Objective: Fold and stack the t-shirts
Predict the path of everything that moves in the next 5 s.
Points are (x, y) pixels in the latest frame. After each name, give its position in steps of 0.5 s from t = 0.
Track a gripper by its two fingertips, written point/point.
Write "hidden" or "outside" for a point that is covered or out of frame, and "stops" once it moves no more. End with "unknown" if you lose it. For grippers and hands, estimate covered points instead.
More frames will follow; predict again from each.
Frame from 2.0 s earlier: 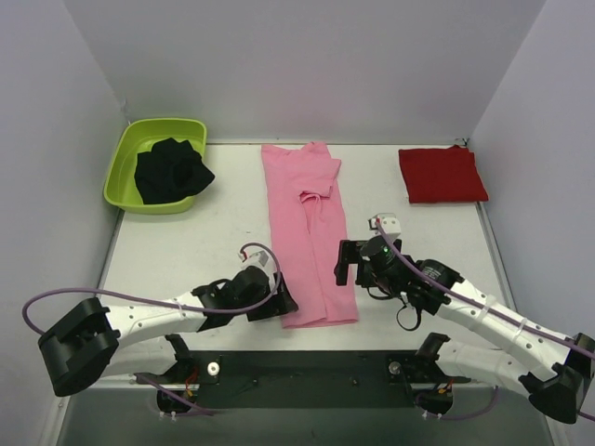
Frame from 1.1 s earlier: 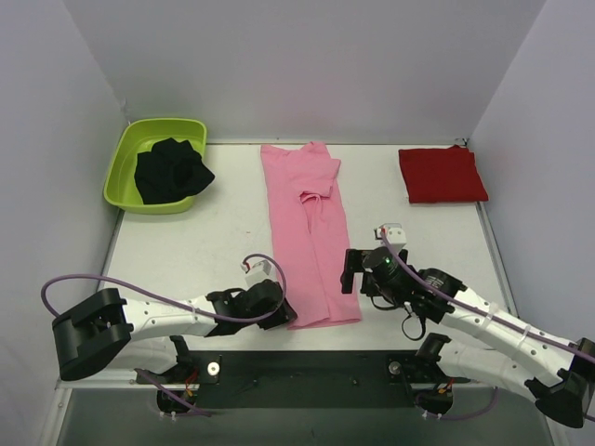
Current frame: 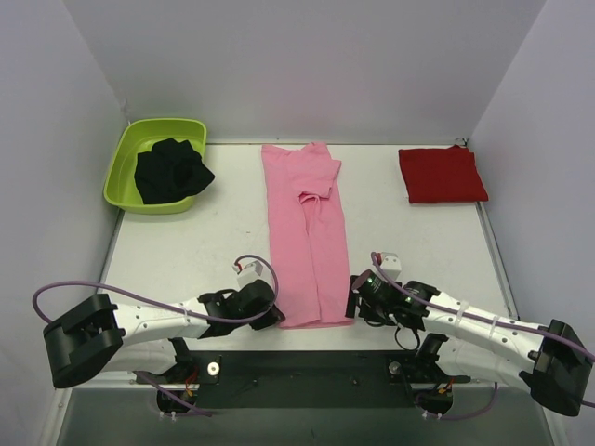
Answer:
pink t-shirt: (306, 234) (306, 234) (306, 235) (305, 238) (304, 240) (303, 235) (302, 223) (302, 217) (303, 214) (303, 212) (305, 209)
left gripper: (284, 318)/(281, 322) (284, 318)/(281, 322) (284, 318)/(280, 323) (279, 321)/(275, 326) (274, 324)/(270, 329) (271, 309)/(267, 314) (271, 281)/(267, 286) (274, 252)/(270, 257) (273, 234)/(269, 238) (276, 223)/(272, 227) (279, 209)/(260, 221)
right gripper: (350, 317)/(365, 319) (345, 316)/(357, 319) (342, 315)/(350, 320) (344, 316)/(350, 320) (345, 317)/(350, 321) (344, 301)/(349, 306) (342, 274)/(347, 278) (337, 247)/(342, 251) (336, 226)/(341, 230) (333, 215)/(338, 219) (331, 199)/(340, 204)

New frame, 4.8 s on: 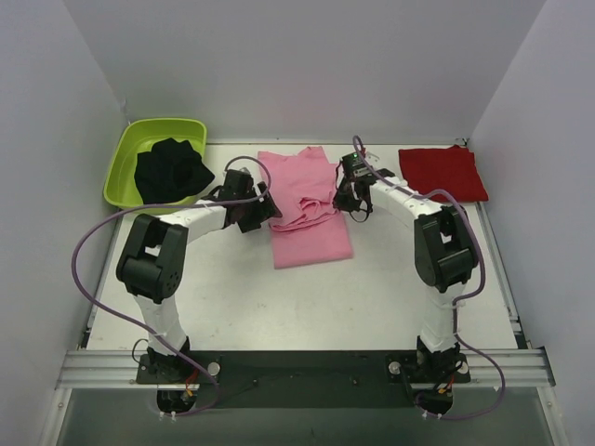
pink t-shirt: (305, 209) (305, 208) (305, 208) (305, 208) (306, 208) (305, 209) (304, 210) (302, 211) (301, 212) (299, 215) (298, 238)
left gripper: (282, 216)/(263, 227) (272, 193)/(253, 208) (285, 227)/(264, 240) (296, 256)/(275, 266) (295, 258)/(284, 265) (290, 262)/(284, 267) (285, 264)/(281, 268) (280, 265)/(276, 268) (279, 265)/(275, 269) (277, 268)/(272, 272) (274, 292)/(269, 296)
right gripper: (334, 204)/(339, 208) (325, 187)/(342, 195) (335, 219)/(354, 226) (344, 246)/(364, 251) (346, 246)/(365, 252) (342, 246)/(360, 253) (339, 248)/(355, 254) (340, 250)/(351, 255) (336, 254)/(344, 258) (336, 260)/(341, 263) (334, 288)/(338, 292)

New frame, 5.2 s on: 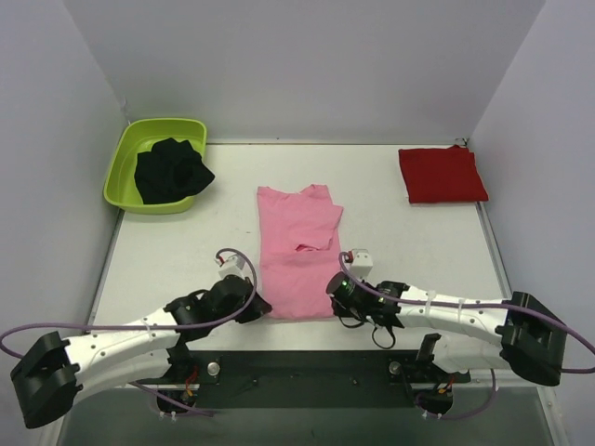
pink t-shirt: (298, 254) (295, 244) (293, 239) (294, 237) (295, 232) (295, 227) (295, 224) (295, 224) (297, 237) (298, 266) (298, 278)
left gripper: (272, 308)/(268, 312) (268, 272)/(264, 277) (264, 246)/(261, 252) (262, 232)/(259, 237) (261, 221)/(254, 229) (257, 211)/(243, 224) (258, 202)/(239, 220) (270, 195)/(248, 215) (273, 201)/(251, 220) (271, 215)/(251, 233) (262, 224)/(246, 241)
right gripper: (332, 307)/(336, 311) (325, 272)/(329, 276) (324, 241)/(328, 245) (318, 222)/(323, 226) (312, 206)/(321, 210) (304, 195)/(320, 201) (295, 190)/(315, 198) (284, 199)/(302, 213) (284, 218)/(301, 234) (282, 254)/(303, 265) (274, 264)/(298, 270)

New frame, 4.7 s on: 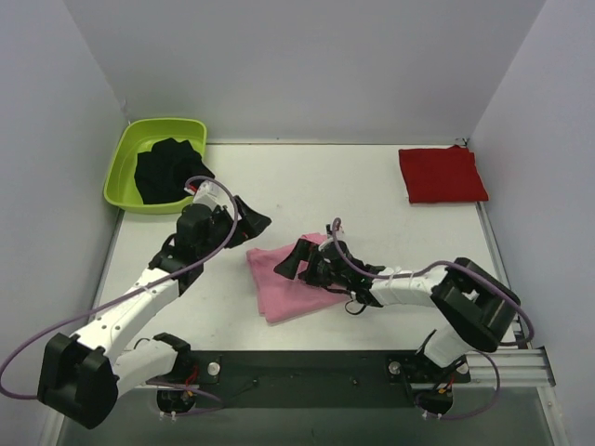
folded red t-shirt: (443, 175) (443, 175) (443, 175) (443, 175) (443, 175) (443, 175) (443, 175) (443, 175) (442, 175) (433, 184) (419, 193)
left gripper: (271, 220)/(253, 237) (258, 226)/(242, 243) (248, 232)/(233, 249) (249, 233)/(234, 250) (254, 233)/(237, 249) (272, 237)/(251, 251) (291, 240)/(266, 253) (295, 241)/(271, 251) (295, 241)/(272, 250) (291, 244)/(267, 255) (284, 249)/(260, 262)
right gripper: (277, 270)/(301, 278) (273, 260)/(297, 266) (270, 250)/(293, 254) (272, 239)/(295, 243) (283, 226)/(306, 231) (342, 196)/(362, 206) (401, 166)/(417, 181) (405, 162)/(422, 177) (405, 161)/(423, 181) (398, 171)/(416, 196) (384, 179)/(401, 207)

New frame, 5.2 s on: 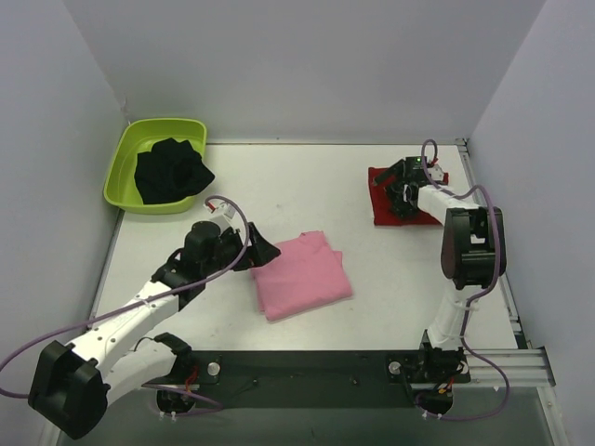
pink t-shirt: (299, 278) (299, 278) (299, 278) (299, 278) (299, 278) (290, 276) (282, 276) (282, 276) (282, 276) (282, 276) (289, 263)
left gripper: (281, 252)/(257, 266) (272, 266)/(248, 278) (272, 300)/(249, 311) (288, 306)/(265, 319) (276, 309)/(270, 314) (259, 305)/(255, 310) (251, 305)/(248, 309) (252, 304)/(248, 309) (252, 304)/(248, 309) (252, 303)/(248, 309) (258, 287)/(255, 292)
right gripper: (375, 181)/(392, 210) (371, 184)/(388, 199) (347, 215)/(367, 223) (352, 226)/(373, 235) (353, 228)/(374, 237) (335, 229)/(355, 235) (312, 249)/(332, 251) (302, 247)/(321, 250) (295, 247)/(311, 249) (302, 250)/(307, 252) (309, 236)/(313, 239)

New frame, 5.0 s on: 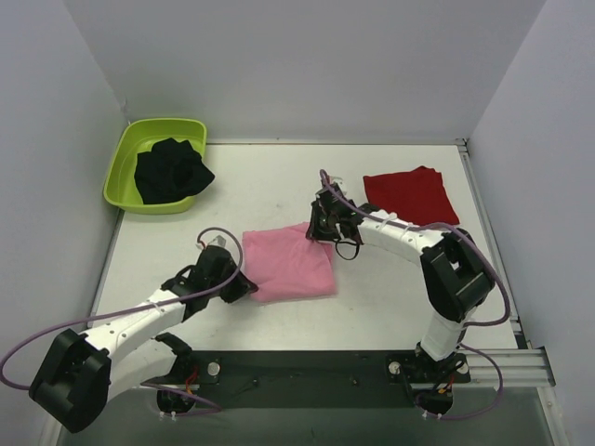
pink t-shirt: (289, 263) (318, 221) (350, 187) (377, 173) (402, 175) (407, 186) (410, 192) stops
left gripper: (258, 287)/(255, 292) (288, 245)/(284, 250) (320, 214)/(316, 219) (355, 198)/(351, 203) (380, 199)/(376, 203) (384, 215)/(380, 219) (384, 226)/(376, 231) (376, 233)/(356, 240) (371, 235)/(351, 242) stops
right gripper: (309, 236)/(313, 239) (337, 195)/(341, 198) (371, 159)/(375, 163) (390, 144)/(394, 148) (412, 147)/(417, 151) (413, 154)/(417, 158) (414, 159)/(418, 163) (419, 161)/(424, 164) (420, 164)/(424, 167) (417, 163)/(429, 169) (415, 161)/(434, 170)

